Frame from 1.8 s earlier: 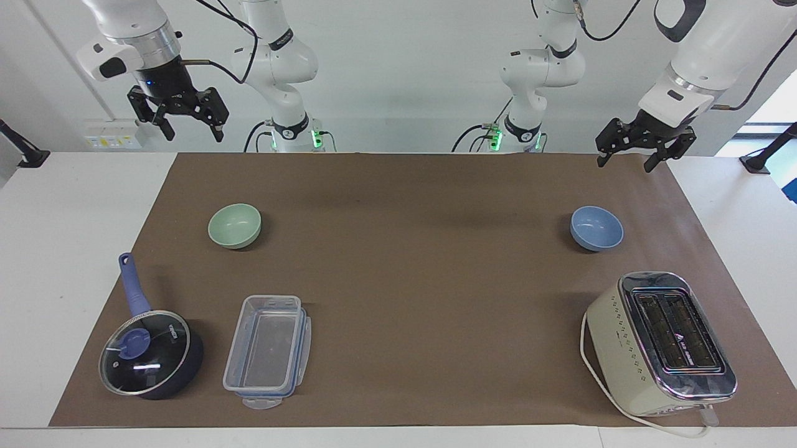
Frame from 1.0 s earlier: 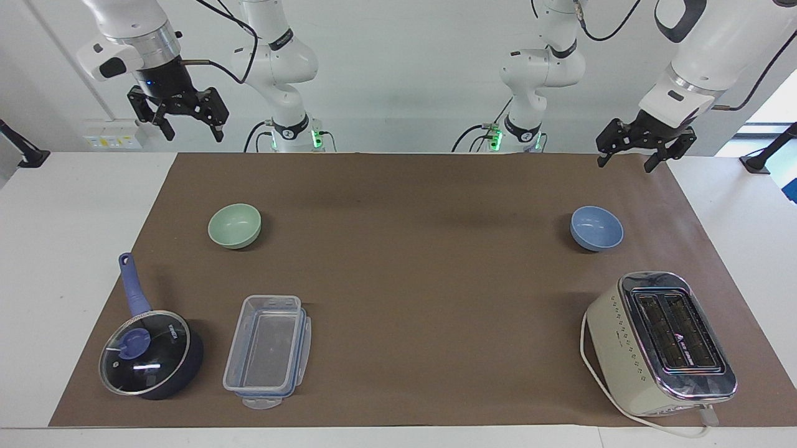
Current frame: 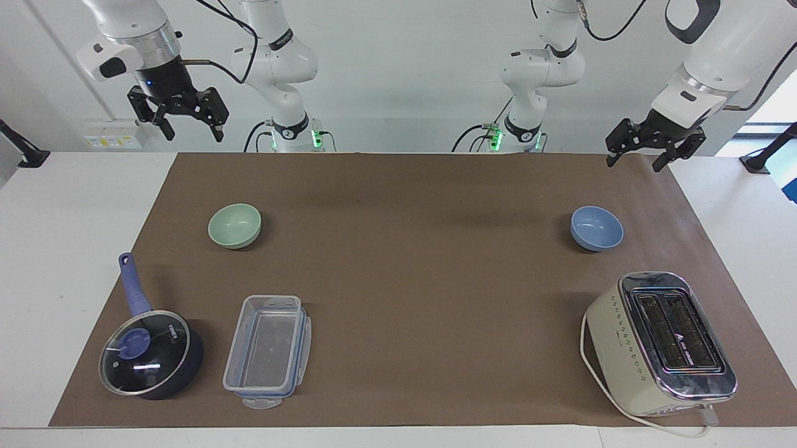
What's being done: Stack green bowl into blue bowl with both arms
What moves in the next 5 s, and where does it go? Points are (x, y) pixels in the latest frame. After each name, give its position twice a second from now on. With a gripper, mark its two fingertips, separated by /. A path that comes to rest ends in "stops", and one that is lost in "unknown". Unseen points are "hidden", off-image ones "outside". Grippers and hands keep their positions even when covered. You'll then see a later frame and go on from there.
robot's left gripper: (612, 164)/(655, 168) (617, 165)/(658, 171) (629, 173)/(666, 181) (637, 185)/(671, 193) (632, 203)/(662, 210) (624, 223)/(650, 229) (615, 233)/(638, 237) (612, 235)/(630, 238) (619, 238)/(620, 238) (622, 236)/(623, 236) (607, 230)/(608, 230)

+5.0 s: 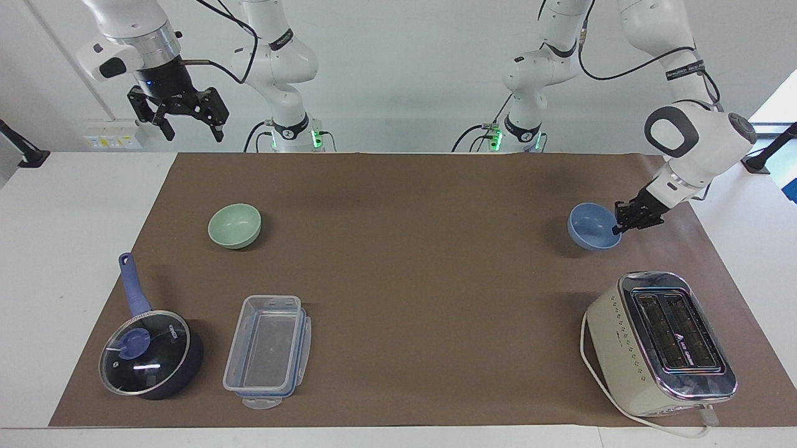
blue bowl: (594, 227) (548, 225) (482, 226) (435, 220) (421, 222) (423, 225) stops
robot's left gripper: (608, 230)/(610, 231) (568, 233)/(569, 234) (502, 231)/(504, 232) (453, 222)/(454, 222) (442, 227)/(443, 227) (444, 230)/(446, 230) (444, 231)/(448, 231) (437, 229)/(455, 231) (468, 217)/(503, 221) (542, 204)/(582, 210) (590, 186)/(634, 192)

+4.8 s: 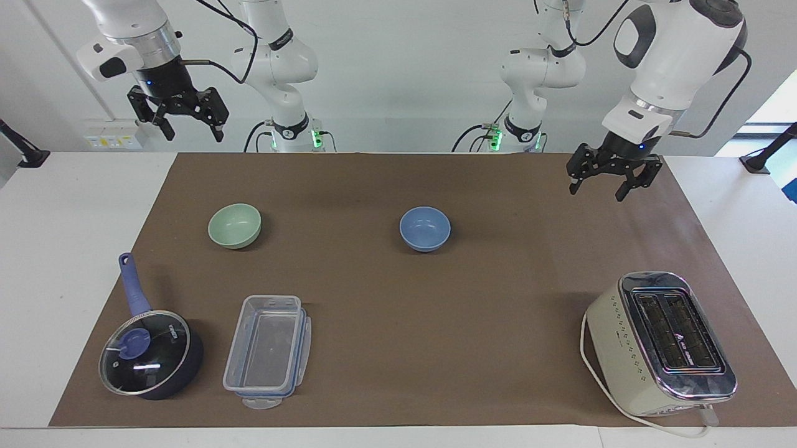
robot's left gripper: (575, 192)/(618, 198) (606, 178)/(650, 184) stops
robot's right gripper: (173, 138)/(219, 139) (173, 138)/(219, 139) (173, 138)/(219, 139) (173, 138)/(219, 139) (173, 138)/(219, 139) (173, 138)/(219, 139) (173, 138)/(219, 139) (173, 138)/(219, 139) (173, 138)/(219, 139) (177, 171)/(222, 169) (187, 215)/(226, 212)

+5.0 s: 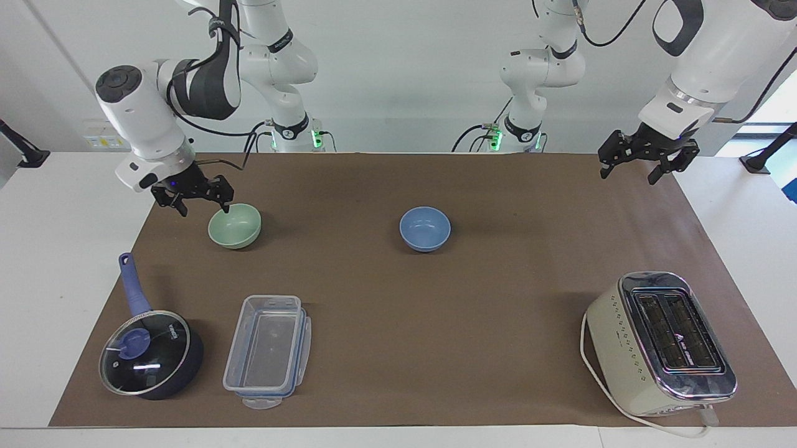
green bowl: (234, 227) (234, 227) (234, 227) (234, 227) (240, 226) (287, 224) (369, 215) (416, 218) (424, 220) stops
robot's right gripper: (187, 214)/(226, 211) (190, 226)/(225, 225) (201, 233)/(234, 232) (210, 235)/(222, 234) (211, 232)/(212, 232) (254, 230)/(256, 229) (342, 218)/(343, 217) (391, 220)/(393, 220) (397, 222)/(398, 222) (397, 223)/(399, 223) (404, 227)/(405, 227)

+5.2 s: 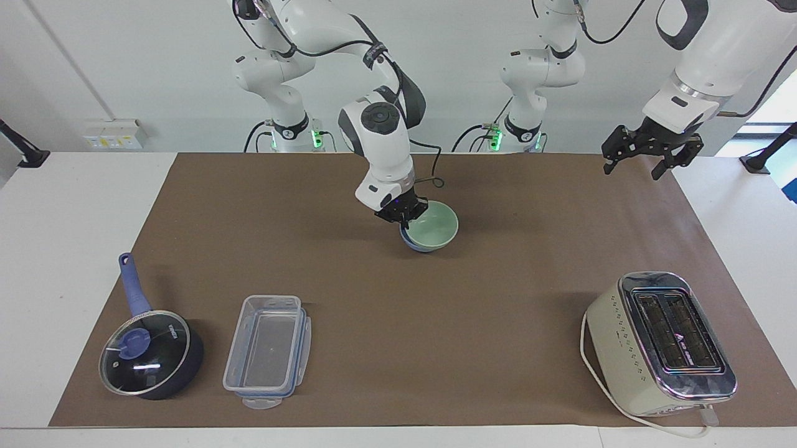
robot's right gripper: (405, 228)/(406, 228) (402, 226)/(403, 226) (401, 226)/(402, 225) (397, 225)/(404, 224) (376, 227)/(405, 225) (291, 219)/(330, 222) (221, 181)/(261, 186) (177, 148)/(221, 153) (179, 142)/(222, 147) stops

